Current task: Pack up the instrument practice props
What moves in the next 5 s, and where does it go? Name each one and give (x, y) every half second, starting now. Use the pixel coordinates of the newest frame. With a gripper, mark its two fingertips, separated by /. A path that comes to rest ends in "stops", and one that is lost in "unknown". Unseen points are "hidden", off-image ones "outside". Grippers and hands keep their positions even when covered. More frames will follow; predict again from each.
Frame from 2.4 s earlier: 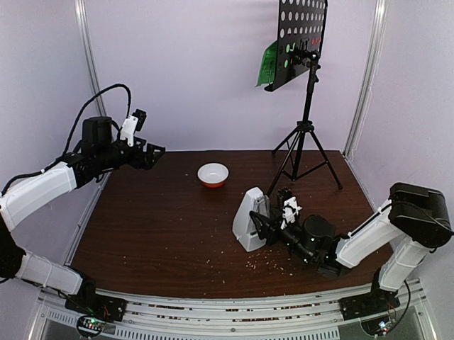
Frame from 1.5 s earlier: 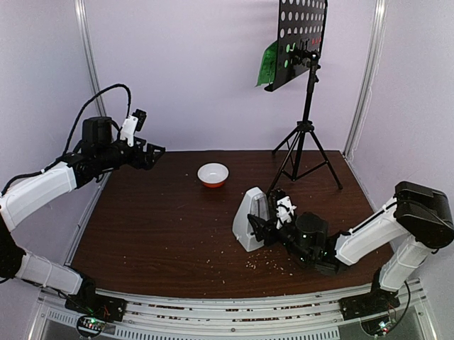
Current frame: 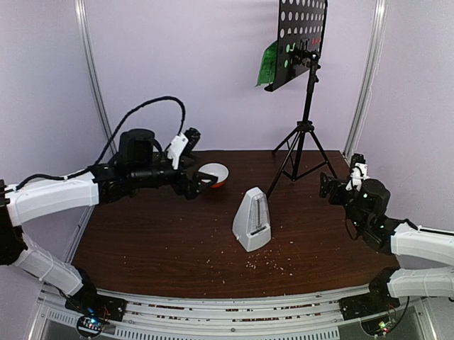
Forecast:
left gripper: (218, 178)/(210, 174) (245, 191)/(236, 183) (268, 202)/(259, 191) (268, 200)/(260, 191) (265, 197)/(259, 191) (262, 198)/(254, 192) (246, 204)/(236, 198) (219, 207)/(215, 204) (225, 214)/(220, 210) (228, 215)/(224, 210) (227, 220)/(225, 215)
right gripper: (321, 174)/(330, 177) (322, 181)/(331, 185) (323, 187)/(332, 191) (323, 187)/(332, 191) (323, 187)/(332, 191) (323, 187)/(332, 191) (317, 189)/(326, 192) (293, 206)/(301, 204) (272, 227)/(278, 222) (266, 228)/(271, 224) (263, 226)/(268, 222)

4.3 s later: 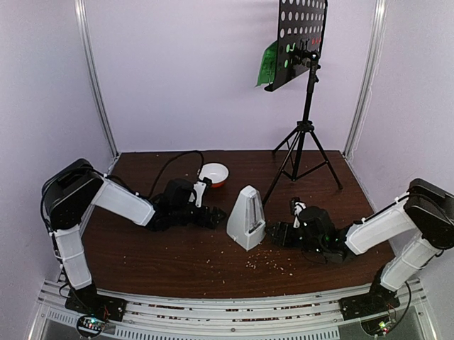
white metronome: (246, 220) (245, 219) (244, 217) (242, 214) (242, 214) (242, 214) (240, 215) (238, 214) (238, 211) stops
left gripper: (226, 215)/(222, 211) (229, 215)/(227, 210) (227, 226)/(224, 222) (234, 239)/(228, 231) (235, 200)/(227, 181) (245, 202)/(239, 178) (246, 203)/(241, 186) (242, 195)/(237, 185) (242, 189)/(237, 182) stops
right gripper: (267, 229)/(273, 225) (264, 227)/(269, 222) (261, 226)/(266, 221) (260, 221)/(266, 217) (272, 206)/(280, 204) (279, 198)/(289, 197) (280, 200)/(290, 199) (273, 204)/(281, 202) (249, 214)/(257, 209) (233, 227)/(241, 222) (229, 234)/(237, 228)

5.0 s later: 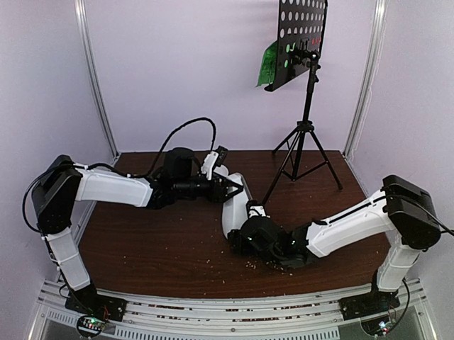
white metronome: (239, 210) (240, 210) (240, 210) (238, 217) (231, 222) (214, 225) (197, 229) (196, 229) (194, 226) (182, 215) (172, 193)
left gripper: (244, 188)/(238, 181) (244, 188)/(238, 181) (244, 188)/(238, 181) (244, 201)/(237, 189) (239, 208)/(230, 192) (226, 201)/(214, 188) (212, 195)/(199, 183) (201, 202)/(192, 196) (202, 207)/(192, 198) (187, 197)/(179, 190) (174, 177)/(167, 171)
right gripper: (229, 234)/(237, 228) (236, 237)/(244, 231) (238, 239)/(245, 232) (266, 226)/(272, 222) (271, 221)/(277, 218) (242, 230)/(248, 225) (212, 238)/(218, 232) (233, 227)/(239, 224) (251, 221)/(257, 220) (264, 215)/(270, 214) (276, 211)/(283, 210)

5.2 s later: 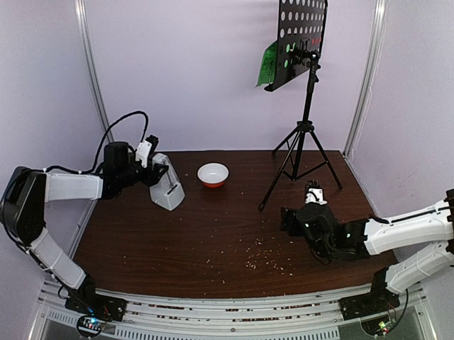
black tripod music stand: (302, 96) (302, 96) (302, 96) (302, 96) (301, 95) (302, 97) (301, 101) (290, 109) (277, 116) (282, 119) (291, 120)
green music sheet: (275, 63) (275, 63) (275, 63) (275, 63) (274, 63) (276, 63) (280, 67) (272, 78) (252, 88) (260, 90) (276, 95)
red music sheet: (302, 53) (302, 53) (302, 53) (302, 53) (301, 53) (298, 53) (291, 55) (268, 59) (241, 62) (246, 64) (254, 67)
left gripper: (169, 167)/(162, 162) (165, 155)/(157, 147) (150, 119)/(148, 115) (150, 153)/(147, 150) (145, 151)/(144, 148) (146, 153)/(144, 149) (148, 156)/(146, 152) (160, 161)/(154, 155) (198, 171)/(184, 160) (238, 174)/(226, 162) (260, 175)/(252, 159)
right gripper: (282, 209)/(289, 209) (292, 190)/(299, 188) (289, 162)/(295, 157) (276, 158)/(282, 152) (277, 161)/(284, 154) (280, 162)/(286, 155) (282, 168)/(288, 161) (277, 181)/(284, 175) (269, 195)/(276, 189) (268, 200)/(275, 195) (270, 205)/(278, 200)

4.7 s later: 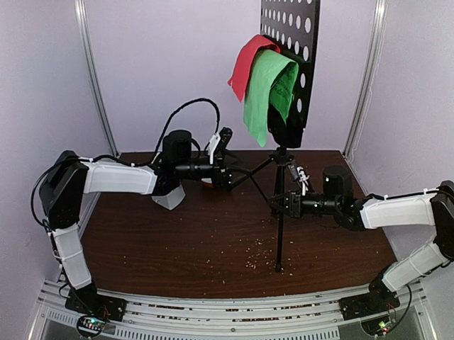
black tripod music stand: (285, 120) (295, 121) (296, 122) (296, 122) (288, 120) (271, 111) (260, 105) (262, 104) (274, 107) (280, 108) (280, 108)
green music sheet: (269, 92) (282, 98) (283, 99) (286, 100) (284, 104) (286, 95) (289, 83) (296, 79) (311, 85) (319, 89) (319, 89)
red music sheet: (252, 65) (256, 68) (256, 69) (255, 69) (243, 73) (230, 74) (227, 74) (235, 75) (252, 76) (260, 77) (260, 77)
left gripper: (252, 173)/(240, 159) (267, 176)/(263, 160) (267, 178)/(263, 169) (266, 178)/(262, 172) (257, 183)/(252, 177) (249, 181)/(244, 177) (250, 177)/(246, 174) (257, 177)/(252, 173) (263, 184)/(258, 178) (265, 188)/(256, 183) (257, 192)/(243, 189)
right gripper: (268, 202)/(275, 197) (272, 207)/(279, 203) (273, 208)/(280, 203) (274, 210)/(281, 205) (285, 207)/(294, 200) (299, 211)/(305, 198) (298, 205)/(307, 198) (293, 195)/(306, 196) (295, 194)/(308, 195) (298, 192)/(310, 193) (299, 175)/(311, 177)

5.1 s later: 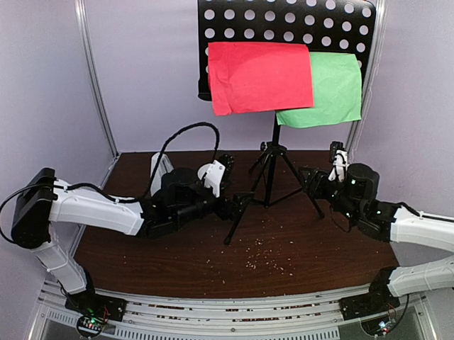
green music sheet: (319, 89) (322, 86) (333, 87) (330, 78) (319, 66) (314, 60) (313, 59) (312, 60) (311, 64) (310, 67) (309, 67)
red music sheet: (260, 77) (261, 77) (264, 75) (265, 70) (260, 61) (255, 56) stops
left gripper: (254, 194)/(240, 190) (246, 186)/(236, 184) (252, 184)/(242, 181) (275, 139)/(263, 128) (287, 90)/(272, 77) (285, 67)/(268, 53) (279, 61)/(262, 47) (274, 53)/(263, 43) (275, 46)/(269, 35) (277, 49)/(271, 42) (277, 48)/(272, 42)
right gripper: (299, 169)/(311, 171) (298, 132)/(311, 132) (317, 122)/(328, 118) (327, 94)/(340, 89) (324, 53)/(339, 50) (317, 38)/(333, 38) (314, 44)/(329, 44) (313, 49)/(327, 49) (318, 60)/(330, 60) (325, 66)/(334, 65) (327, 69)/(336, 67)

